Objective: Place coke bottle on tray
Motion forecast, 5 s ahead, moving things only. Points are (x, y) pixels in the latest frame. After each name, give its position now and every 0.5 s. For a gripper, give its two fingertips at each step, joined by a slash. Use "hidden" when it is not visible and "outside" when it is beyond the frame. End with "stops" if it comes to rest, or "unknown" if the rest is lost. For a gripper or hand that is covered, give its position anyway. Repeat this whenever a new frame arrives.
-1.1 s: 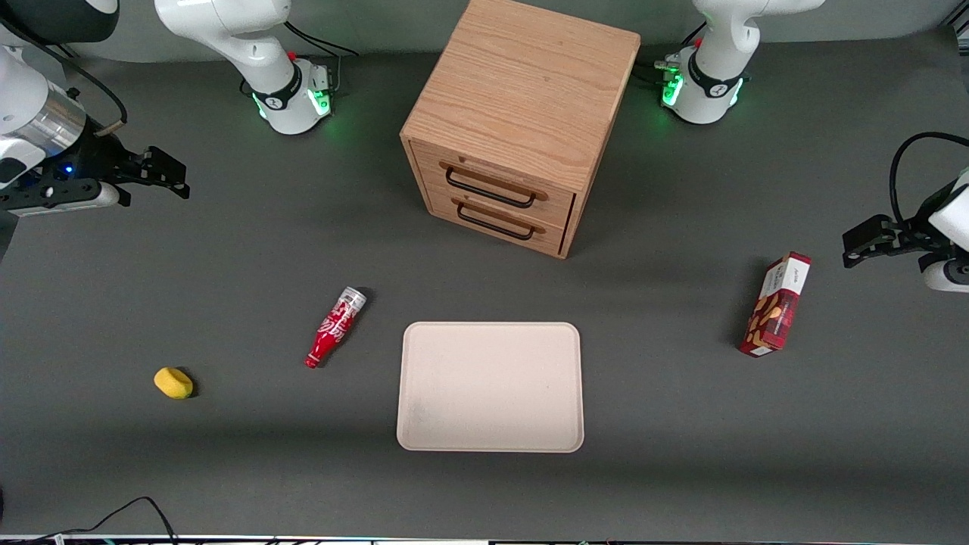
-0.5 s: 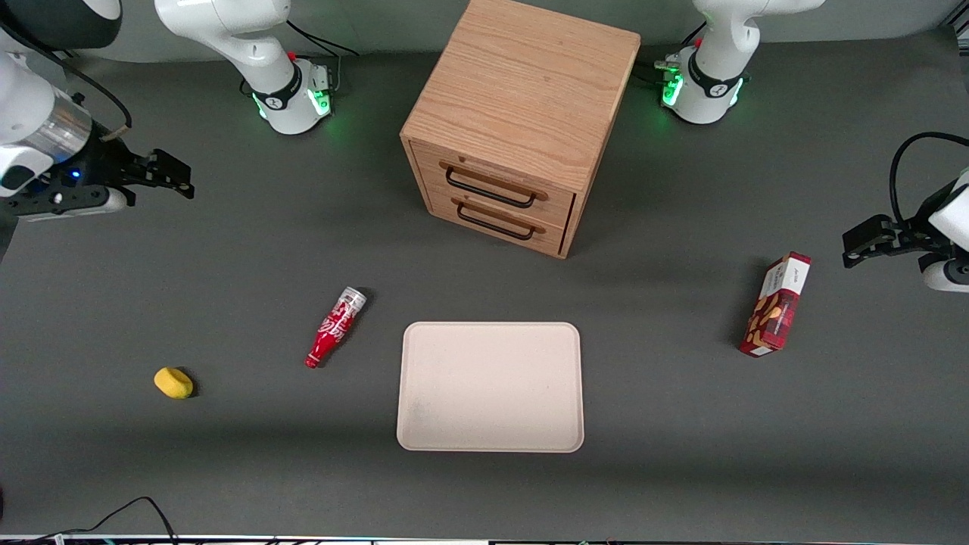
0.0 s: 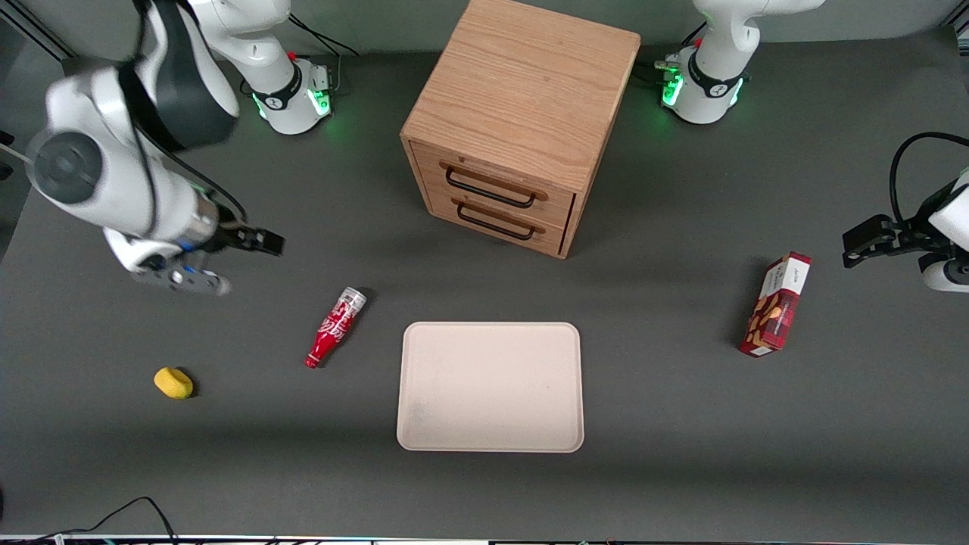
red coke bottle: (336, 325) (336, 325) (336, 325) (336, 325) (337, 326) (335, 327) (329, 327) (302, 310) (240, 271) (226, 270) (309, 311)
gripper: (230, 244)/(279, 252) (304, 295)/(345, 309) (324, 301)/(360, 318) (324, 306)/(359, 322) (325, 310)/(359, 326) (332, 316)/(352, 325) (331, 316)/(351, 325) (299, 300)/(320, 312) (238, 252)/(263, 266) (221, 250)/(249, 264) (297, 290)/(326, 300)

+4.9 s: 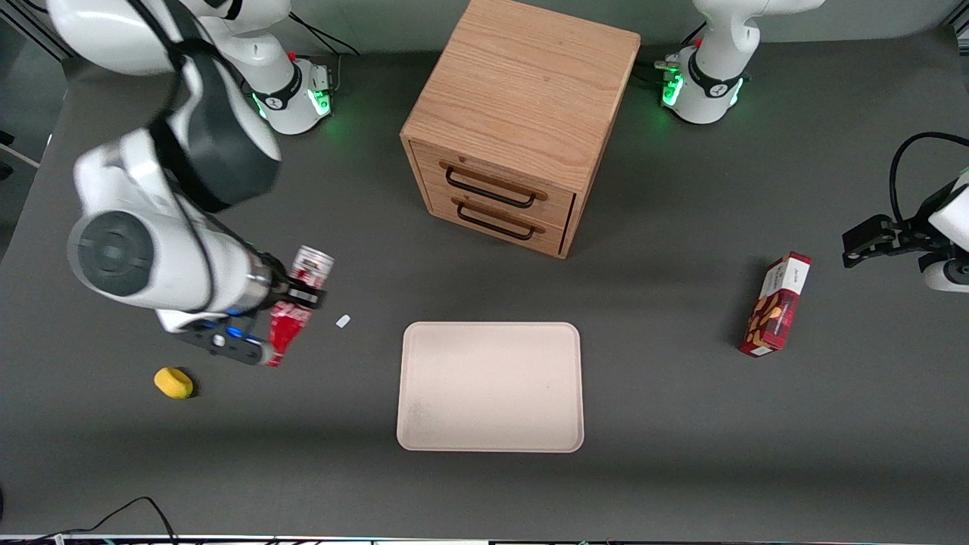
red coke bottle: (298, 304) (389, 356) (419, 374) (422, 382) stops
gripper: (285, 284)/(313, 294) (381, 341)/(408, 347) (405, 363)/(430, 361) (410, 372)/(434, 369) (409, 377)/(432, 374) (410, 379)/(434, 376) (401, 382)/(443, 376) (401, 382)/(443, 376) (397, 378)/(440, 373) (350, 332)/(397, 329) (270, 254)/(320, 252)

